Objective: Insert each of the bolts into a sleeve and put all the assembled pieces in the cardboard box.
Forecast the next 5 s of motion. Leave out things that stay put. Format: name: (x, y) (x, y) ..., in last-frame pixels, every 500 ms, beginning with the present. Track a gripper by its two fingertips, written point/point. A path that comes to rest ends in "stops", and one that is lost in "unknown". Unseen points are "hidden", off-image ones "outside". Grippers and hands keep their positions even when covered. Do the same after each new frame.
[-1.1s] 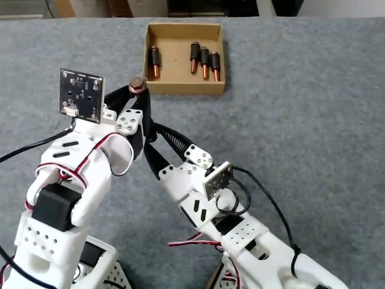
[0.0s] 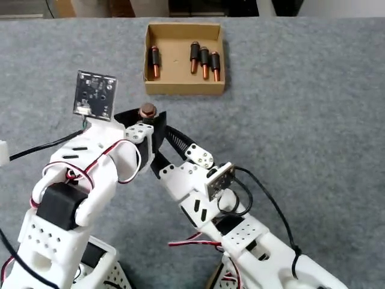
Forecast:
copper bolt: (149, 119) (156, 122) (180, 82) (183, 66) (185, 57) (176, 66) (170, 71) stops
black sleeve: hidden hidden (179, 83) (183, 66) (185, 56) (177, 68) (173, 75) stops
left gripper: (142, 111)/(164, 113) (113, 115)/(150, 109) (62, 101)/(88, 91) (47, 114)/(67, 109) (51, 126)/(69, 122) (51, 126)/(69, 122) (51, 128)/(69, 123) (55, 138)/(70, 134) (61, 154)/(72, 151) (69, 170)/(79, 168) (79, 185)/(90, 184)
right gripper: (144, 141)/(155, 125) (150, 130)/(161, 117) (173, 82)/(184, 78) (177, 66)/(188, 62) (181, 52)/(193, 50) (181, 40)/(198, 38) (182, 38)/(199, 36) (185, 51)/(203, 49) (190, 72)/(207, 69) (198, 99)/(211, 96) (206, 130)/(217, 128)

